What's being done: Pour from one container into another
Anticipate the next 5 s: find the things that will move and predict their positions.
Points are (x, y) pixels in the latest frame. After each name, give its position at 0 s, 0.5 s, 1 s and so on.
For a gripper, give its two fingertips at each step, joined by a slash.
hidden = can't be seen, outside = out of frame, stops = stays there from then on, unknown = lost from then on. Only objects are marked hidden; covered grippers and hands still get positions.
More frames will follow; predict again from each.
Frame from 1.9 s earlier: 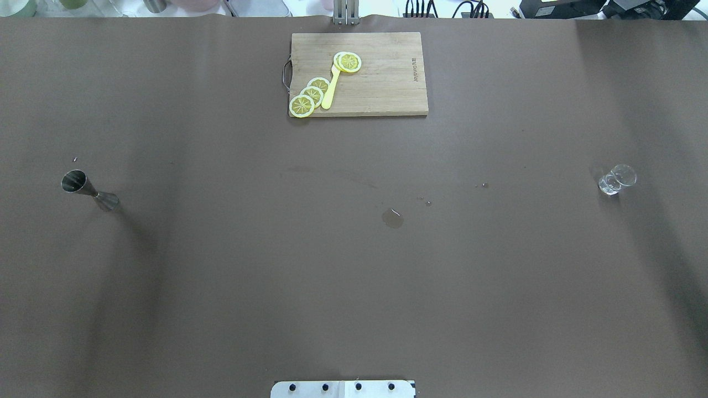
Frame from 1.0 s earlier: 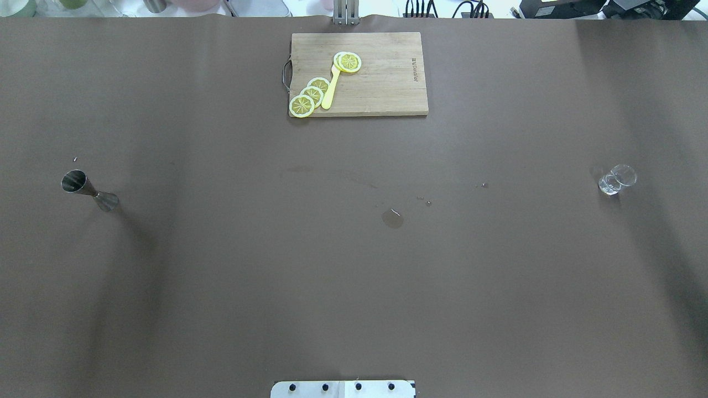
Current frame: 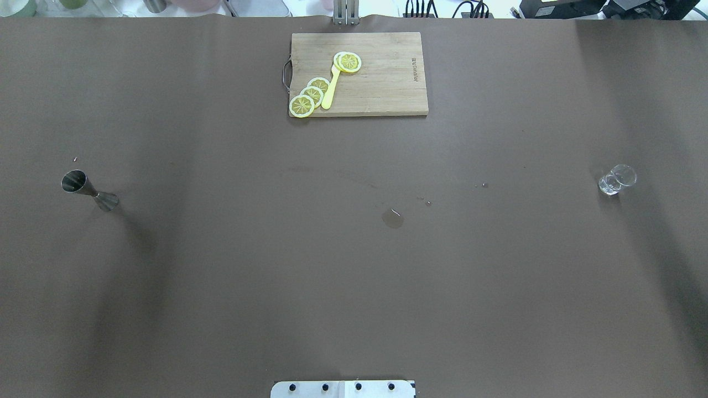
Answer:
robot's left gripper: outside outside outside outside outside outside outside outside/(7, 119) outside/(33, 140) (8, 148)/(54, 157) (41, 151)/(82, 158)
robot's right gripper: outside outside outside (688, 192)/outside (678, 206)/(688, 172) (648, 196)/(659, 165) (628, 184)/(639, 154) (631, 188)/(643, 160) (620, 180)/(634, 151) (607, 178)/(624, 149) (605, 186)/(621, 158)

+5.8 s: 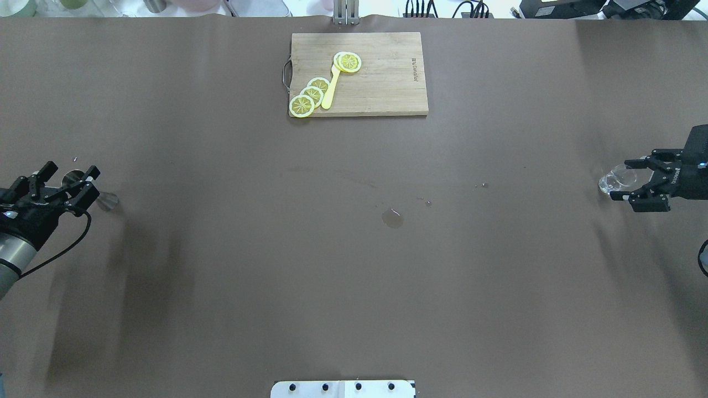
steel jigger: (88, 190) (88, 190) (88, 190) (88, 190) (88, 190) (88, 190) (88, 190) (89, 190) (90, 189) (92, 188) (120, 194)
small clear glass cup: (617, 180) (618, 181) (618, 181) (618, 181) (618, 181) (618, 181) (618, 182) (600, 172) (574, 156) (547, 140) (527, 133)
robot's left gripper: (58, 163)/(98, 168) (59, 167)/(98, 172) (67, 172)/(105, 176) (75, 175)/(112, 179) (76, 179)/(112, 182) (81, 181)/(115, 184) (84, 182)/(118, 185) (92, 182)/(115, 184) (101, 181)/(110, 182) (103, 180)/(112, 181) (126, 186)/(134, 187)
robot's right gripper: (610, 193)/(624, 164) (619, 199)/(633, 170) (615, 185)/(631, 157) (614, 176)/(633, 149) (607, 183)/(625, 156) (601, 188)/(618, 164) (600, 184)/(610, 170) (594, 183)/(603, 168) (564, 173)/(571, 157) (533, 147)/(539, 131) (515, 131)/(520, 114)

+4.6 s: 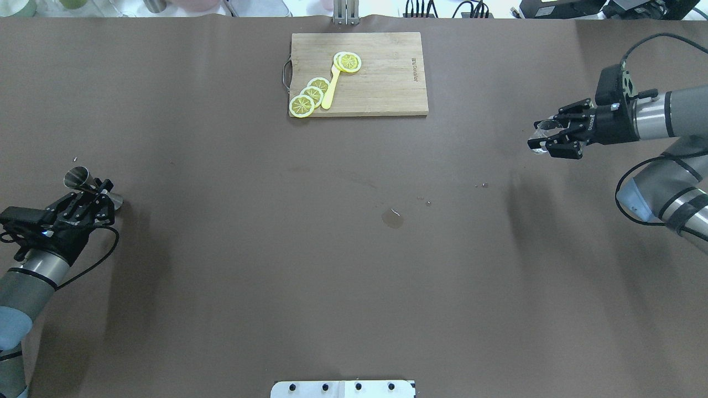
steel jigger: (92, 188) (124, 195) (155, 202) (187, 207) (222, 203) (263, 187) (284, 178) (302, 168) (321, 157) (343, 149) (354, 148)
small clear glass cup: (544, 138) (525, 133) (505, 127) (486, 122) (470, 117) (456, 110) (447, 111) (429, 120) (407, 130) (395, 137) (400, 139)
robot's left gripper: (105, 180)/(113, 181) (128, 186)/(136, 188) (156, 190)/(164, 193) (205, 204)/(211, 209) (243, 194)/(249, 201) (274, 182)/(279, 190) (298, 175)/(301, 184) (306, 168)/(307, 177) (323, 164)/(323, 173) (345, 157)/(346, 166) (352, 156)/(353, 165)
robot's right gripper: (530, 144)/(536, 129) (513, 130)/(518, 113) (489, 125)/(495, 107) (470, 130)/(475, 112) (454, 127)/(459, 109) (444, 119)/(448, 100) (429, 122)/(433, 102) (410, 133)/(414, 112) (395, 146)/(399, 124) (382, 155)/(386, 133) (387, 159)/(390, 136)

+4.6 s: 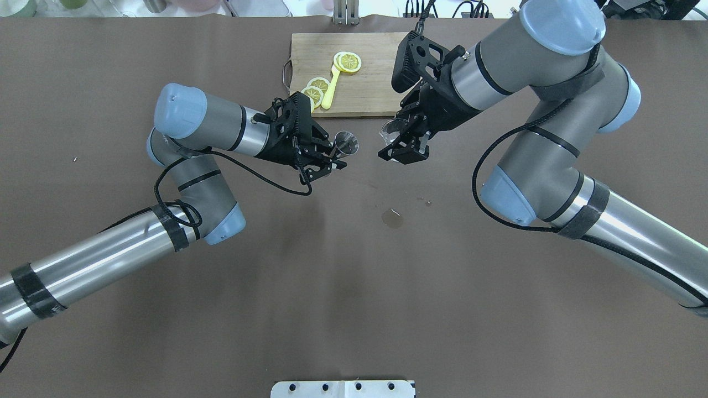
steel jigger: (345, 148) (355, 148) (360, 147) (370, 146) (377, 146) stops
small clear glass cup: (394, 138) (400, 139) (405, 138) (408, 138) (409, 141) (409, 145) (409, 147) (403, 146) stops
robot's left gripper: (346, 157)/(347, 166) (353, 156)/(354, 164) (362, 154)/(362, 163) (371, 154)/(372, 163) stops
robot's right gripper: (382, 156)/(386, 134) (388, 159)/(391, 136) (398, 156)/(402, 134) (401, 155)/(404, 133) (398, 161)/(402, 139) (397, 163)/(401, 141) (399, 163)/(403, 142) (392, 159)/(397, 138) (390, 158)/(395, 137) (389, 161)/(394, 140) (394, 162)/(398, 141)

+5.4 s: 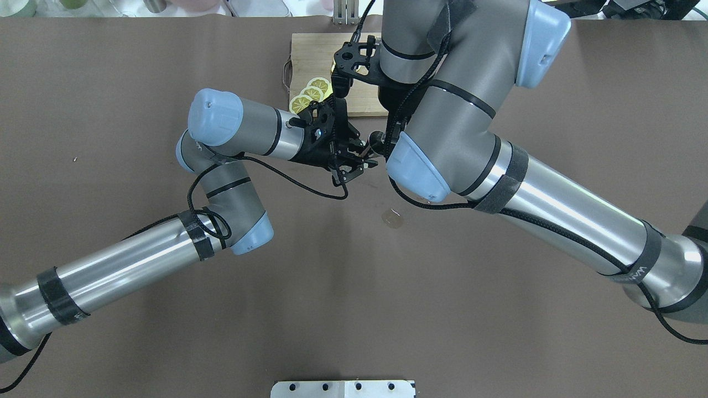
robot's right gripper: (393, 160)/(398, 139) (390, 159)/(395, 138) (394, 161)/(399, 140) (391, 162)/(397, 140) (391, 162)/(396, 141) (392, 163)/(397, 142) (392, 162)/(397, 141) (392, 162)/(397, 141) (392, 160)/(397, 138) (402, 163)/(406, 140) (409, 158)/(412, 135)

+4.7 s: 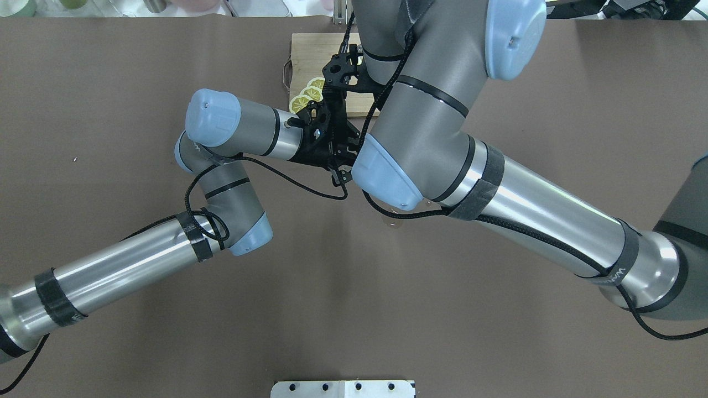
steel jigger: hidden (377, 147) (375, 147) (361, 149) (334, 149) (283, 152) (225, 160) (165, 168) (112, 159) (75, 153) (38, 169)
small clear glass cup: hidden hidden (461, 132) (496, 129) (524, 132) (562, 139) (604, 145) (646, 151) (669, 158) (666, 160) (623, 164)
robot's left gripper: (376, 154)/(376, 164) (375, 154)/(376, 164) (374, 155)/(375, 164) (361, 156)/(362, 166) (336, 154)/(337, 164) (296, 155)/(299, 165) (236, 161)/(241, 170) (180, 161)/(187, 168) (125, 149)/(134, 154) (83, 143)/(93, 146) (44, 162)/(55, 164)
robot's right gripper: (407, 164)/(410, 141) (417, 157)/(419, 134) (444, 153)/(445, 129) (480, 153)/(480, 129) (511, 153)/(510, 129) (543, 155)/(542, 132) (586, 156)/(592, 135) (622, 156)/(633, 139) (654, 159)/(668, 144) (646, 159)/(660, 146) (599, 163)/(612, 150)

